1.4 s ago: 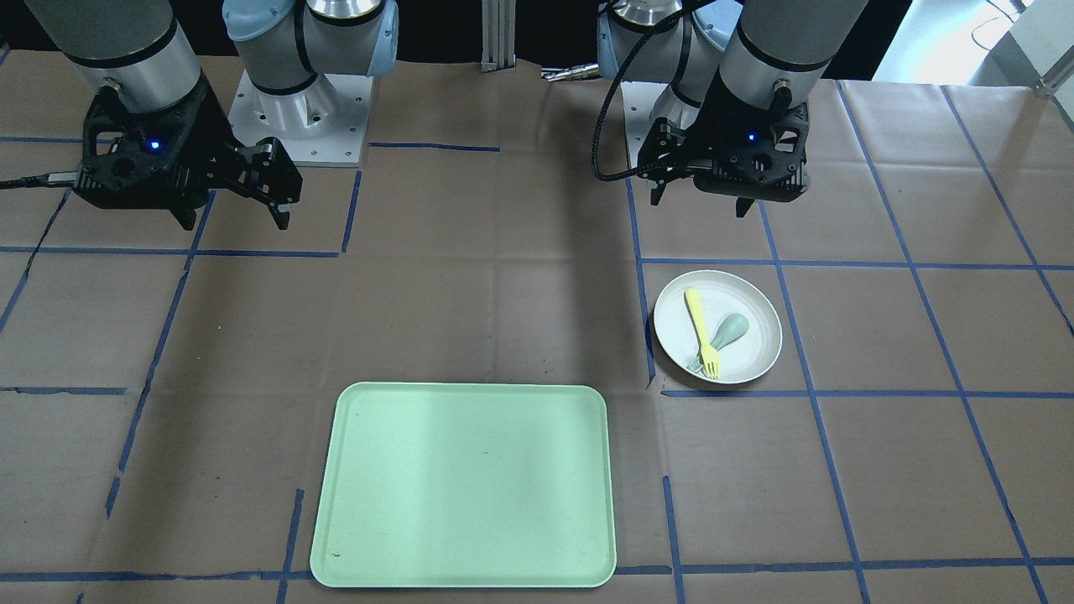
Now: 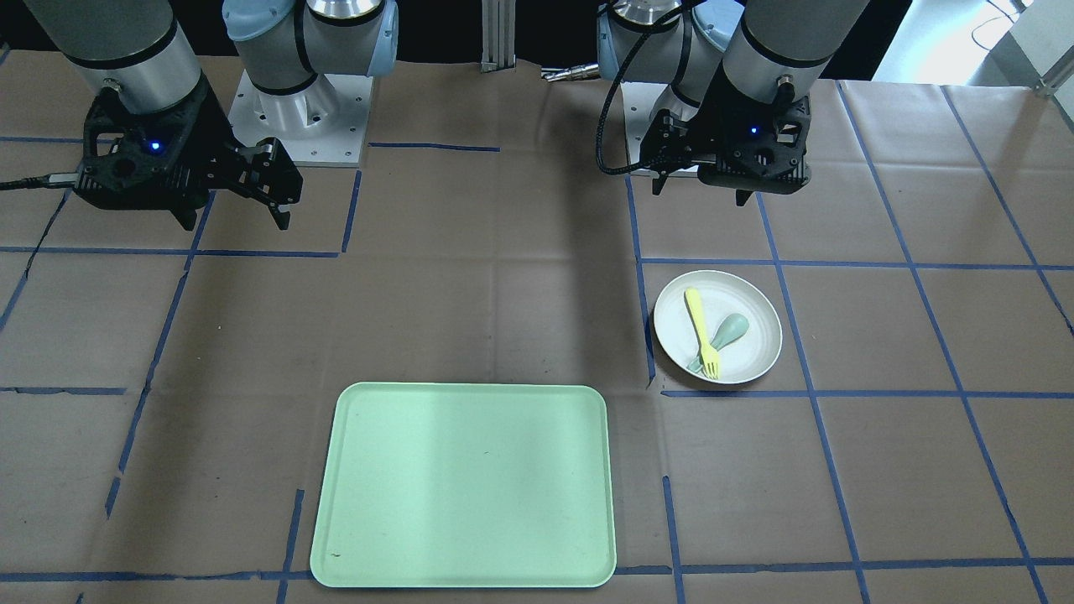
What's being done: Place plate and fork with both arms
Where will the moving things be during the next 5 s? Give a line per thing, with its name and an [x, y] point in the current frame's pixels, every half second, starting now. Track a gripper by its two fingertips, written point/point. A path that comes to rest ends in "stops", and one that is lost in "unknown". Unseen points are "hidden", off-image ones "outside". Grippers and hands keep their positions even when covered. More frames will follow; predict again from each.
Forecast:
white round plate: [717, 325] [717, 325] [717, 325] [717, 325] [717, 325] [717, 325] [717, 325] [717, 325] [713, 330] [706, 338] [682, 353]
yellow plastic fork: [701, 332] [701, 332] [701, 332] [701, 332] [701, 332] [701, 332] [701, 332] [701, 332] [698, 337] [692, 347] [669, 362]
pale green spoon: [722, 339] [722, 339] [722, 339] [722, 339] [722, 339] [722, 339] [722, 339] [722, 339] [718, 343] [712, 350] [690, 365]
robot's left gripper: [734, 200]/[658, 189] [748, 215]/[674, 203] [783, 263]/[716, 242] [801, 302]/[743, 287] [796, 320]/[748, 309] [789, 331]/[747, 322] [790, 340]/[753, 333] [777, 339]/[762, 336] [770, 338]/[769, 338] [764, 343]/[762, 342] [741, 349]/[739, 349]

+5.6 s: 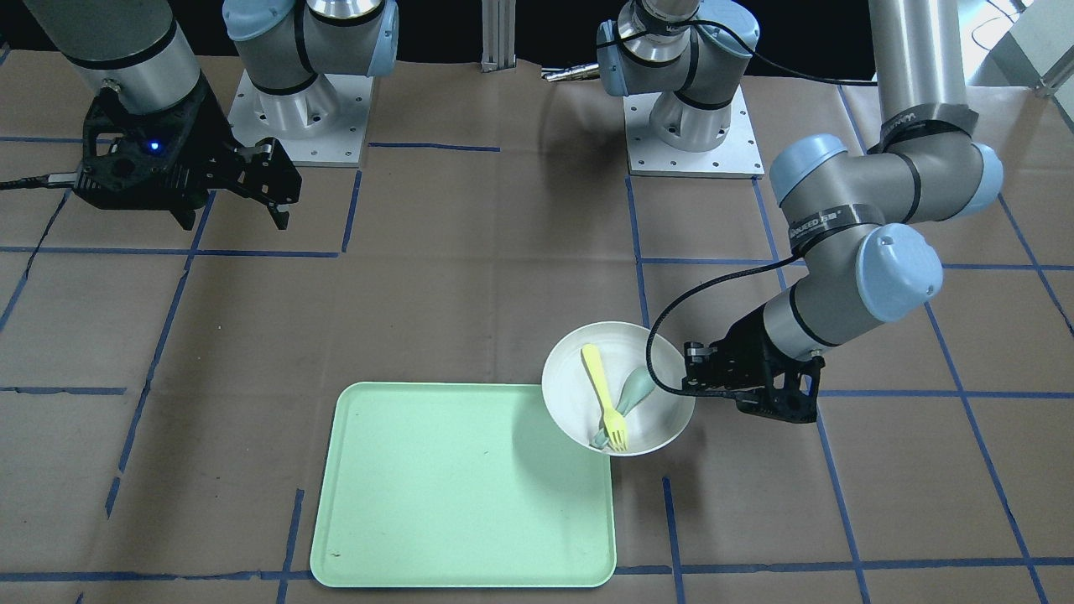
white round plate: [618, 388] [568, 429] [519, 471] [483, 497] [487, 480] stops
yellow plastic fork: [604, 396] [555, 437] [506, 478] [471, 503] [475, 485] stops
pale green spoon: [626, 403] [578, 444] [530, 486] [495, 512] [498, 495] stops
robot's left gripper: [685, 388]/[683, 387] [606, 455]/[604, 454] [561, 500]/[559, 499] [556, 496]/[554, 496] [557, 477]/[555, 476] [566, 478]/[551, 476] [631, 426]/[566, 418] [712, 260]/[630, 251] [741, 173]/[657, 163] [736, 177]/[662, 159] [760, 170]/[686, 160]
robot's right gripper: [279, 225]/[192, 224] [279, 225]/[192, 224] [279, 225]/[192, 224] [279, 225]/[192, 224] [278, 225]/[192, 224] [279, 225]/[192, 224] [279, 225]/[192, 224] [280, 229]/[193, 228] [282, 258]/[195, 257] [311, 314]/[220, 316] [412, 400]/[324, 402]

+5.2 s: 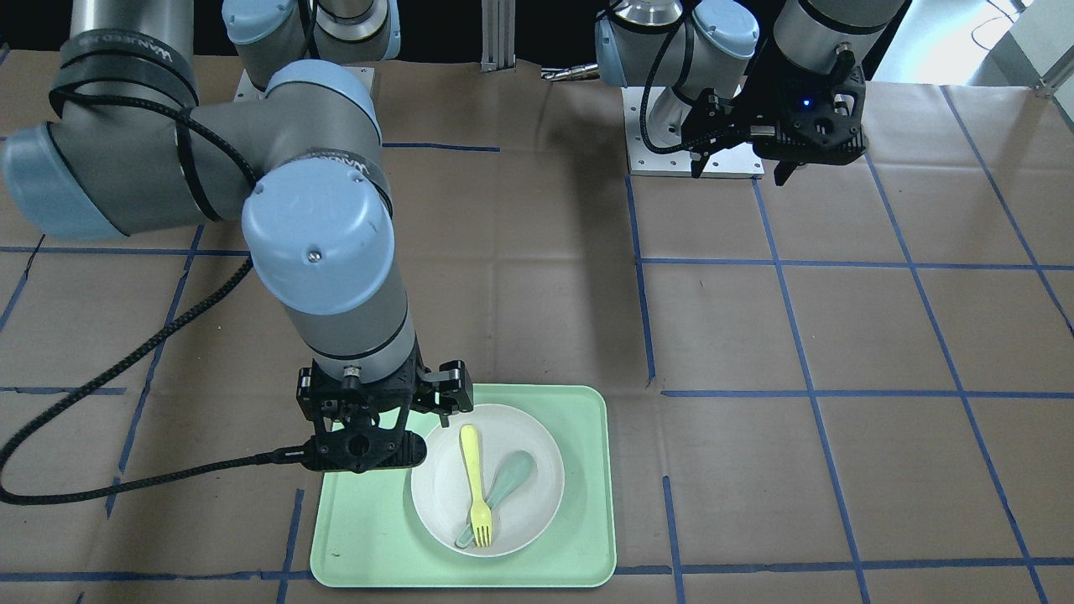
yellow plastic fork: [475, 485] [475, 485] [475, 485] [475, 485] [475, 485] [475, 485] [475, 485] [474, 485] [470, 487] [466, 489] [449, 489]
robot's left gripper: [773, 181]/[697, 174] [785, 206]/[708, 202] [779, 206]/[702, 203] [770, 206]/[693, 202] stops
robot's right gripper: [438, 420]/[352, 424] [465, 454]/[386, 454] [475, 479]/[407, 480] [470, 479]/[419, 482] [466, 480]/[432, 482] [469, 478]/[436, 480] [477, 474]/[445, 477] [475, 476]/[444, 479] [464, 479]/[455, 480] stops

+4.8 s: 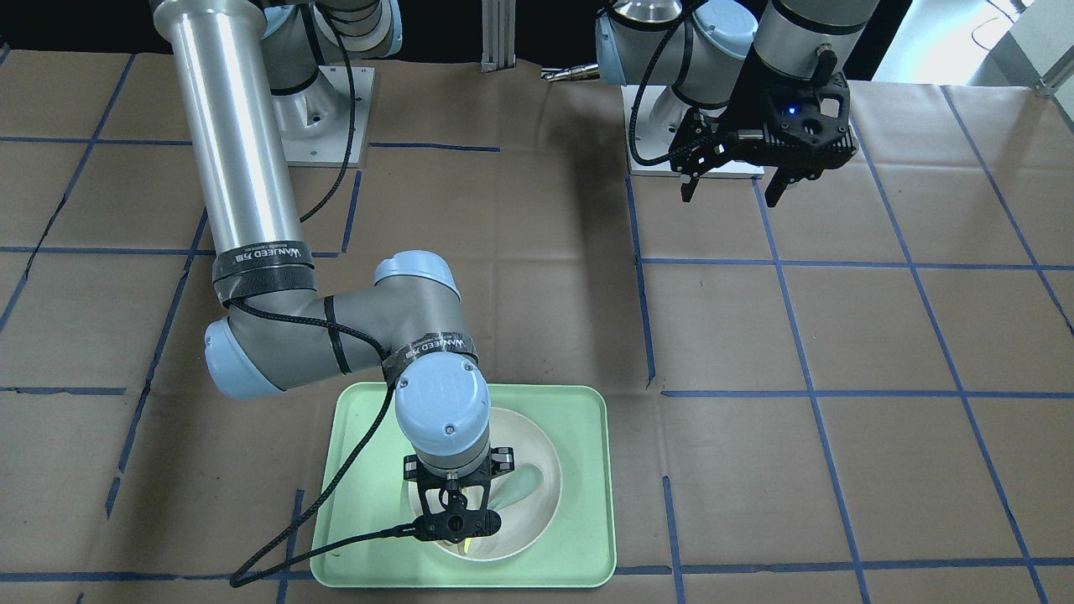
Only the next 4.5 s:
yellow plastic fork: [463, 490] [426, 489] [389, 487] [360, 486] [358, 484] [355, 484] stops
robot's right gripper: [464, 480]/[457, 481] [466, 469]/[459, 469] [421, 464]/[414, 464] [365, 471]/[358, 470] [358, 476]/[352, 476] [360, 477]/[354, 476] [374, 475]/[349, 473] [388, 469]/[318, 464] [349, 403]/[270, 401] [293, 294]/[208, 291]

